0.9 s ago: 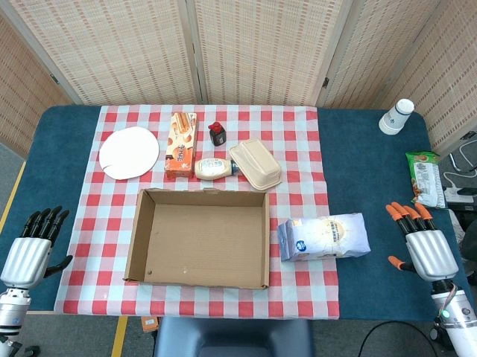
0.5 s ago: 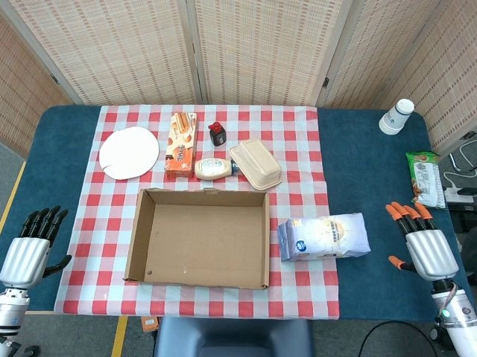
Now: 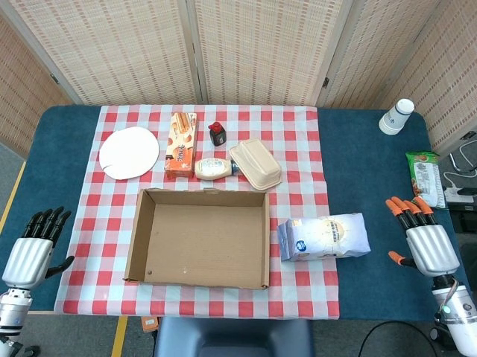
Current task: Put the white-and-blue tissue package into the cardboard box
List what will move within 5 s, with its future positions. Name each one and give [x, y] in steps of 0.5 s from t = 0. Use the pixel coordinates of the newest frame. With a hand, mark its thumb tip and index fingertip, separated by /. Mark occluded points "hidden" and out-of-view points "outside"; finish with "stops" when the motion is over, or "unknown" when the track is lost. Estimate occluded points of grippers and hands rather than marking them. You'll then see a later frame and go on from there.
white-and-blue tissue package: [324, 237] [324, 237] [324, 237] [324, 237] [324, 237] [326, 239] [338, 223] [294, 201] [222, 218] [206, 226] [197, 233]
right robot hand: [389, 253]/[387, 201] [367, 255]/[358, 203] [344, 257]/[327, 208] [326, 258]/[304, 213] [325, 256]/[303, 212] [326, 255]/[309, 218] [335, 245]/[319, 202] [294, 225]/[274, 177] [221, 240]/[195, 198] [205, 246]/[180, 206] [208, 244]/[179, 199]

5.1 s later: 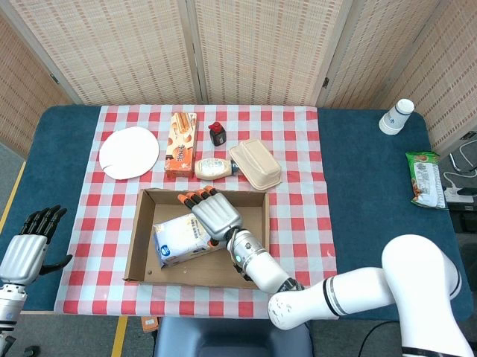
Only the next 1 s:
right robot hand: [209, 243]/[179, 196] [271, 217]/[245, 165] [373, 227]/[368, 171]

